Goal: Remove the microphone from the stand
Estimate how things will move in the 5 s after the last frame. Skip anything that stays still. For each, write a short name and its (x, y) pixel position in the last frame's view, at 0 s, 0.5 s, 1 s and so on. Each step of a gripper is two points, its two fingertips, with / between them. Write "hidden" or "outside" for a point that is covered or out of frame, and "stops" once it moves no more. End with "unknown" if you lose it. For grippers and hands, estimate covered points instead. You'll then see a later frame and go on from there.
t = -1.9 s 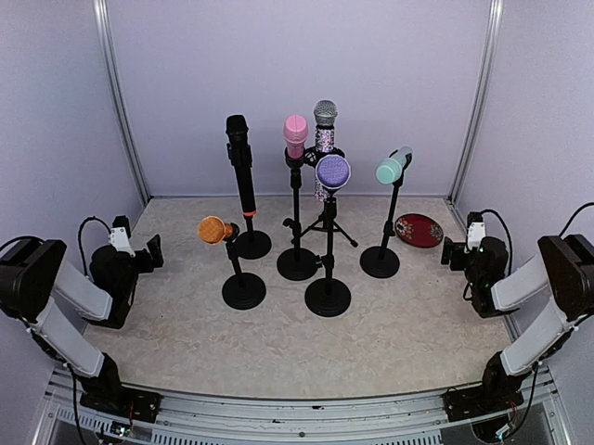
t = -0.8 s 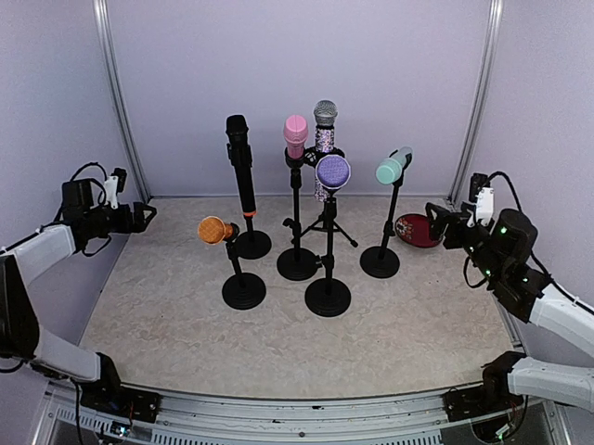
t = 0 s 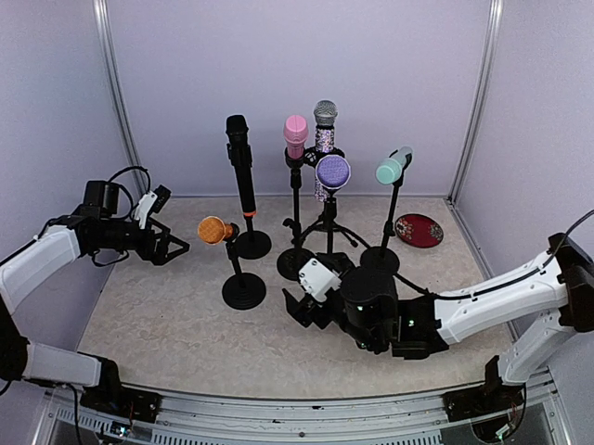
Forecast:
orange microphone: (217, 230) (217, 230) (217, 230) (221, 230) (225, 230) (231, 233) (235, 236) (237, 239) (238, 241) stops
short black microphone stand: (239, 271) (239, 271) (239, 272) (239, 272) (240, 273) (243, 277) (246, 279) (247, 282) stops
robot's left gripper: (169, 232)/(187, 247) (172, 234)/(187, 251) (173, 236)/(187, 252) (202, 250)/(215, 264) (223, 255)/(230, 265) (232, 266)/(236, 274) (236, 265)/(242, 277) (238, 259)/(244, 275) (212, 250)/(220, 272) (230, 265)/(238, 282) (249, 261)/(254, 269)
robot's right gripper: (285, 291)/(319, 256) (217, 273)/(245, 235) (204, 239)/(221, 218) (207, 237)/(220, 221) (211, 238)/(225, 222) (213, 241)/(227, 226) (221, 244)/(235, 229) (220, 248)/(235, 233) (222, 248)/(237, 234) (229, 251)/(244, 237) (230, 250)/(245, 237)

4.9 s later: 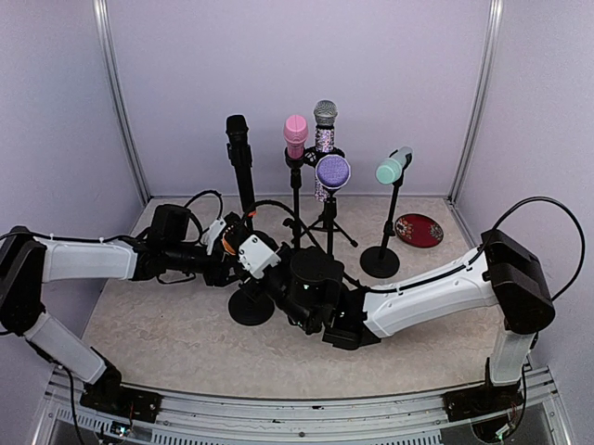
orange microphone: (241, 242) (247, 239) (247, 242) (248, 245) (246, 244) (244, 242) (241, 240) (239, 243) (241, 251) (245, 258) (250, 265)
short black microphone stand: (250, 285) (252, 286) (254, 286) (256, 286) (254, 285) (252, 285) (250, 285) (247, 286) (250, 289) (255, 293) (260, 297)
robot's left gripper: (245, 261)/(252, 272) (253, 263)/(255, 268) (254, 264)/(256, 270) (260, 263)/(262, 268) (255, 264)/(258, 269) (253, 262)/(256, 267) (251, 262)/(254, 267) (248, 262)/(251, 267) (252, 268)/(254, 273) (258, 273)/(259, 278) (265, 276)/(266, 282)
robot's right gripper: (229, 251)/(244, 237) (236, 248)/(250, 235) (236, 258)/(249, 244) (242, 259)/(254, 246) (222, 267)/(254, 232) (216, 250)/(247, 219) (223, 243)/(240, 227) (219, 247)/(236, 230) (220, 263)/(235, 244) (223, 271)/(238, 252) (231, 279)/(245, 259)

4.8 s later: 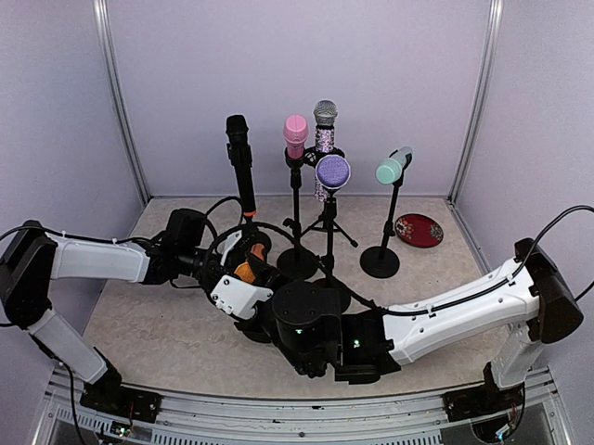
orange microphone: (250, 264) (251, 268) (235, 259) (233, 242) (217, 248) (191, 252) (181, 252) (180, 255) (173, 265) (173, 269) (175, 270)
short black microphone stand: (260, 297) (261, 298) (258, 291) (259, 292) (259, 292) (259, 292) (259, 292) (259, 292) (259, 292) (259, 290) (296, 302)
robot's left gripper: (264, 276)/(266, 282) (266, 275)/(267, 281) (260, 264)/(263, 269) (228, 260)/(239, 281) (184, 245)/(182, 276) (189, 261)/(182, 286) (190, 256)/(190, 267) (181, 259)/(185, 267) (171, 262)/(180, 276) (168, 258)/(180, 277) (168, 249)/(183, 273)
robot's right gripper: (230, 278)/(245, 258) (230, 283)/(244, 262) (208, 265)/(235, 236) (216, 252)/(241, 229) (183, 233)/(203, 216) (172, 257)/(187, 243) (183, 261)/(214, 237) (220, 273)/(259, 246) (231, 272)/(265, 248) (241, 264)/(255, 254) (258, 273)/(271, 263)

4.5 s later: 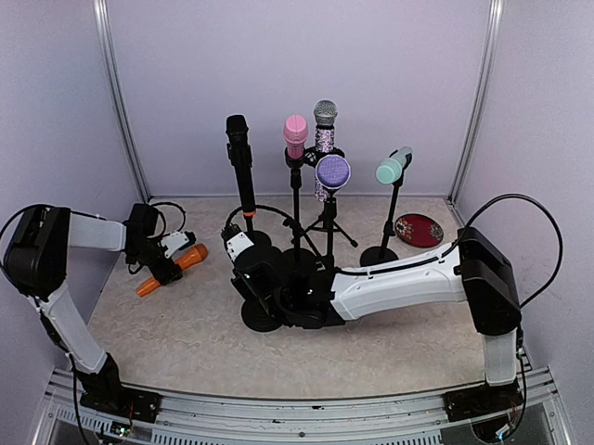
short black microphone stand: (259, 290) (300, 303) (341, 315) (390, 295) (429, 277) stops
purple microphone: (332, 173) (332, 173) (332, 173) (332, 173) (332, 173) (332, 173) (332, 173) hidden hidden hidden (259, 180)
tall black microphone stand: (329, 259) (329, 259) (329, 259) (329, 259) (329, 259) (329, 259) (329, 259) (329, 259) (329, 259) (316, 266) (283, 283)
robot's left gripper: (168, 258)/(180, 277) (168, 250)/(183, 273) (169, 265)/(183, 288) (169, 262)/(185, 287) (170, 245)/(187, 268) (172, 236)/(189, 255) (175, 224)/(192, 242) (198, 222)/(211, 246) (221, 210)/(232, 233) (238, 214)/(246, 233) (239, 208)/(244, 228)
robot's right gripper: (242, 263)/(254, 254) (260, 275)/(273, 265) (335, 283)/(350, 274) (408, 250)/(424, 248) (434, 245)/(448, 244) (427, 221)/(467, 222) (332, 211)/(384, 180) (313, 178)/(359, 151) (312, 172)/(337, 157) (296, 181)/(315, 167) (243, 184)/(263, 170)

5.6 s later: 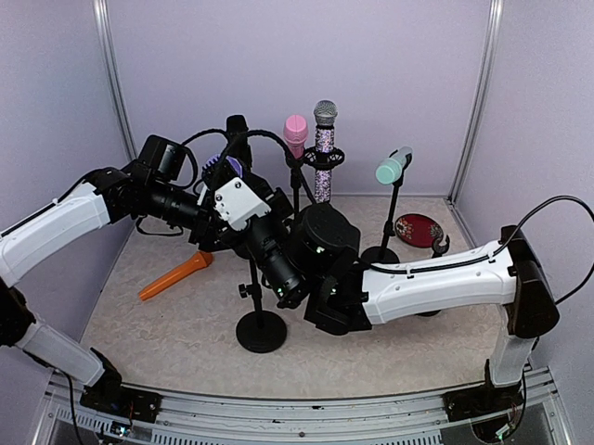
purple microphone: (227, 177) (230, 180) (246, 191) (251, 194) (244, 184) (236, 173) (228, 162) (186, 188) (166, 224) (166, 262) (166, 282)
robot's left gripper: (250, 225)/(253, 242) (255, 226)/(256, 232) (263, 221)/(264, 227) (265, 219)/(266, 225) (261, 213)/(263, 218) (247, 211)/(258, 236) (189, 185)/(194, 225) (175, 208)/(174, 240) (173, 224)/(173, 237) (160, 284)/(163, 293) (156, 288)/(164, 302)
robot's right gripper: (218, 180)/(237, 167) (216, 186)/(235, 172) (234, 198)/(250, 181) (240, 201)/(255, 184) (226, 197)/(244, 177) (235, 159)/(260, 138) (203, 167)/(226, 149) (154, 220)/(170, 205) (160, 228)/(197, 198) (226, 219)/(268, 192) (265, 280)/(296, 262)

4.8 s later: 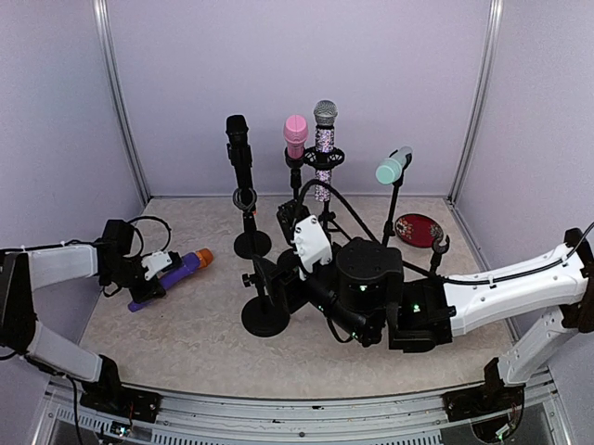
robot's left gripper: (158, 284)/(163, 293) (155, 284)/(166, 305) (210, 243)/(215, 272) (231, 258)/(236, 280) (236, 268)/(239, 288) (233, 269)/(234, 290) (201, 249)/(205, 267) (193, 239)/(199, 261) (189, 239)/(195, 263) (189, 240)/(194, 263) (194, 253)/(199, 275)
robot's right gripper: (253, 259)/(288, 238) (266, 287)/(295, 272) (269, 299)/(291, 288) (274, 334)/(285, 328) (279, 323)/(285, 320) (286, 302)/(297, 298) (246, 286)/(271, 287) (235, 285)/(250, 300) (234, 266)/(241, 279) (241, 275)/(242, 278) (250, 274)/(263, 284)

